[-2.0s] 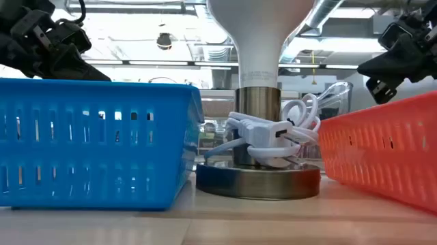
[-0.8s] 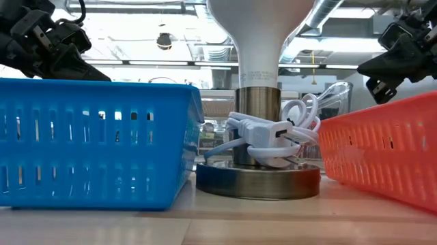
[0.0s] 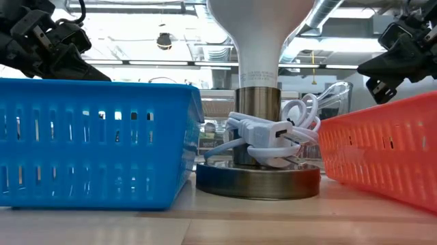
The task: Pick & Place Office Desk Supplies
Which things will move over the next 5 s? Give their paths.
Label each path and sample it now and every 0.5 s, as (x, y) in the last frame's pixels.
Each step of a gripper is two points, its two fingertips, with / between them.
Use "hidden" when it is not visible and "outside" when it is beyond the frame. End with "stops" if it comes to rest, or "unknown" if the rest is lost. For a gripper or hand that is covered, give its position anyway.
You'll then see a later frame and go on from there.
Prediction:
robot's left gripper: (110, 83)/(110, 83) (113, 75)/(113, 74) (107, 66)/(107, 64) (118, 75)/(118, 72) (112, 100)/(114, 96) (116, 100)/(118, 94) outside (84, 17)/(89, 10) (89, 23)/(97, 14) (98, 20)/(107, 10) (107, 15)/(115, 5)
robot's right gripper: (358, 70)/(357, 71) (358, 70)/(357, 71) (357, 70)/(356, 71) (355, 69)/(354, 70) (350, 3)/(349, 4) (344, 10)/(344, 12) outside outside outside (360, 12)/(368, 23) (333, 47)/(343, 70)

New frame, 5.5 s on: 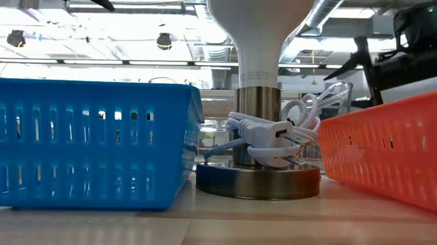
green and yellow crayon box: hidden hidden hidden hidden hidden hidden hidden (280, 66) hidden (311, 10) (305, 29)
robot's left gripper: (115, 10)/outside (120, 8)/outside (121, 8)/outside (122, 8)/outside (122, 8)/outside (121, 7)/outside (124, 5)/outside outside outside stops
robot's right gripper: (323, 81)/(330, 104) (310, 83)/(315, 105) (289, 84)/(294, 106) (275, 90)/(279, 112) (275, 90)/(279, 112) (283, 91)/(287, 113) (282, 86)/(283, 93) (287, 47)/(285, 56) (279, 4)/(279, 15) outside/(312, 8) (307, 10)/(313, 22)

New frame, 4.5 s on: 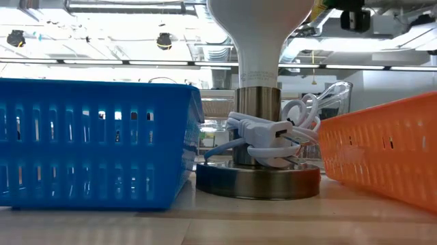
green and yellow crayon box: (311, 10) (305, 29) (290, 52) (283, 65) (286, 96) (289, 126) (283, 146) (265, 149) (246, 152) (239, 154) (239, 154)
robot's left gripper: outside outside (140, 14)/outside (143, 37)/(152, 24) (141, 31)/(151, 19) (141, 30)/(150, 17) (141, 30)/(150, 17) (141, 30)/(150, 17) (141, 30)/(149, 17) (110, 46)/(118, 37) (128, 75)/(131, 68)
robot's right gripper: outside/(312, 8) (307, 10)/(313, 22) (285, 37)/(294, 44) (277, 60)/(288, 66) (265, 97)/(275, 101) (271, 106)/(285, 110) (272, 103)/(293, 109) (259, 99)/(276, 104) (233, 84)/(248, 92) (272, 42)/(285, 50) (297, 17)/(314, 30)

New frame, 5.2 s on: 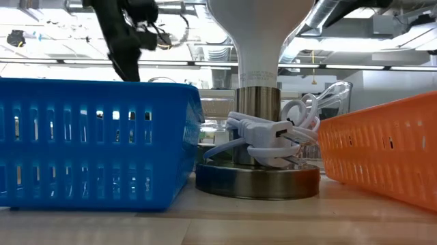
dark box with yellow trim: hidden hidden hidden hidden hidden (195, 35) (224, 70) (261, 113) (290, 148) stops
robot's left gripper: (138, 93)/(140, 89) (148, 126)/(150, 124) (147, 144)/(148, 143) (146, 133)/(147, 132) (141, 56)/(141, 50) (193, 28)/(194, 21) (236, 57)/(239, 50) (235, 68)/(239, 56) (227, 36)/(231, 19) outside outside
robot's right gripper: (305, 12)/(323, 26) (313, 7)/(331, 21) (318, 6)/(336, 21) (318, 6)/(336, 21) (316, 6)/(333, 20) (313, 5)/(330, 19) outside/(330, 15) outside/(332, 11) outside/(330, 10) outside/(317, 2) outside

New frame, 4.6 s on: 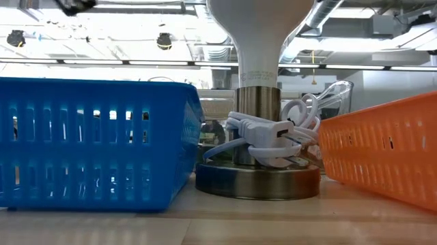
green, yellow and white box: hidden hidden hidden hidden (19, 26) (90, 41) (178, 60) (217, 84) (223, 111) (229, 138) (229, 138)
robot's left gripper: outside outside outside outside outside (164, 13)/(164, 2) (212, 59)/(213, 49) (208, 80)/(210, 68) (206, 52)/(209, 29) (155, 58)/(153, 45) (39, 48)/(25, 20)

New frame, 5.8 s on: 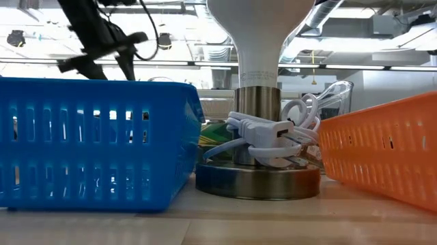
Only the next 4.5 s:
robot's left gripper: (116, 95)/(135, 88) (175, 81)/(179, 71) (183, 114)/(187, 110) (195, 122)/(200, 119) (182, 105)/(182, 105) (160, 48)/(160, 48) outside outside outside outside

